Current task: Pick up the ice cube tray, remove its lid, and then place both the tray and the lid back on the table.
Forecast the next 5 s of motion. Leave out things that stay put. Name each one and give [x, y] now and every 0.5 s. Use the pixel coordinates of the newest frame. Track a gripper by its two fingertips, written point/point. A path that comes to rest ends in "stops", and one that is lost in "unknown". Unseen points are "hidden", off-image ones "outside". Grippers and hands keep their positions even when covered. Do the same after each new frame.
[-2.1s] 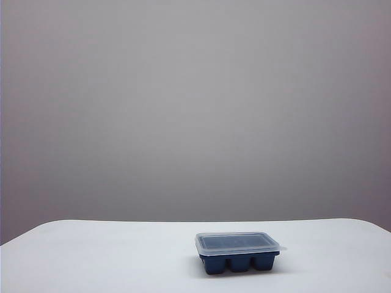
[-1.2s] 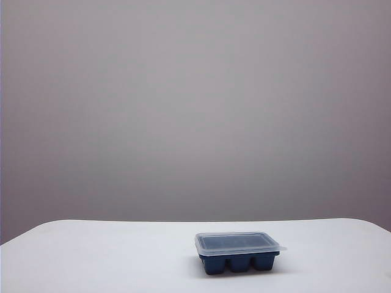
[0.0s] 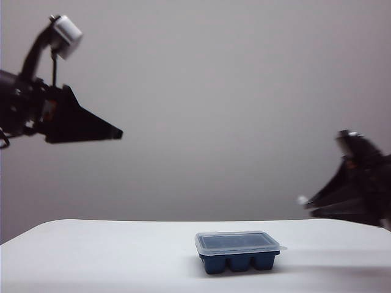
dark blue ice cube tray: [238, 254] [238, 254] [238, 254] [238, 254] [238, 254] [235, 252] [227, 233] [212, 164] [175, 123] [138, 107] [140, 108]
translucent plastic lid: [238, 243] [238, 243] [238, 243] [238, 243] [238, 243] [236, 241] [227, 223] [212, 155] [176, 113] [140, 96] [141, 97]
robot's left gripper: [113, 132]/[116, 132] [121, 132]/[124, 133] [121, 132]/[124, 132] [121, 131]/[124, 131] [121, 131]/[124, 131] [121, 131]/[124, 131] [121, 131]/[124, 131] [118, 114]/[133, 117] [116, 109]/[134, 116] [117, 110]/[134, 114] [123, 110]/[132, 111]
robot's right gripper: [319, 206]/[324, 213] [280, 223]/[289, 236] [278, 224]/[288, 239] [277, 219]/[289, 233] [280, 239]/[291, 253] [270, 239]/[281, 253] [264, 236]/[266, 239] [244, 164]/[245, 166] [208, 109]/[209, 112] [178, 109]/[178, 113] [178, 110]/[179, 113]

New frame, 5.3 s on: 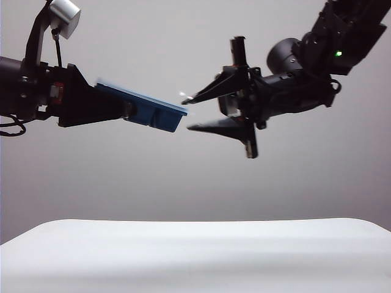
dark blue ice cube tray: [141, 108] [139, 110] [137, 113] [133, 113] [136, 118] [128, 145] [124, 169] [124, 202] [119, 233] [85, 258] [79, 263]
translucent plastic lid: [142, 97] [141, 99] [139, 102] [134, 97] [132, 99] [179, 121] [229, 183] [266, 244] [277, 266] [278, 269] [278, 269]
robot's left gripper: [124, 110]/[133, 110] [122, 111]/[132, 112] [120, 117]/[130, 118] [118, 123]/[128, 125] [119, 132]/[128, 134] [107, 158]/[117, 164] [108, 169]/[112, 181] [107, 215]/[111, 228] [106, 223]/[111, 237] [99, 223]/[112, 238] [91, 187]/[111, 200]
robot's right gripper: [184, 102]/[188, 125] [185, 105]/[188, 125] [183, 111]/[184, 114] [180, 98]/[181, 101] [179, 92]/[179, 93] [224, 93]/[224, 94] [260, 165]/[260, 166] [302, 214]/[303, 215] [306, 223]/[323, 238] [304, 199]/[321, 214] [306, 177]/[321, 191]

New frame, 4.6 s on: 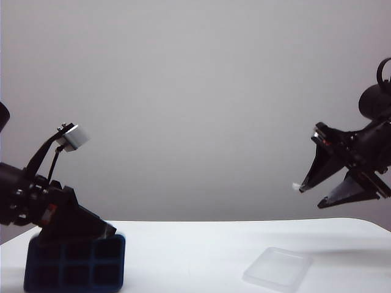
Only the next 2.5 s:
robot's left gripper: [97, 223]/[112, 235] [89, 164]/[110, 175] [42, 122]/[62, 128] outside outside outside
robot's right gripper: [304, 192]/[321, 207] [309, 170]/[324, 184] [335, 142]/[338, 144] [374, 9]/[374, 9] outside outside

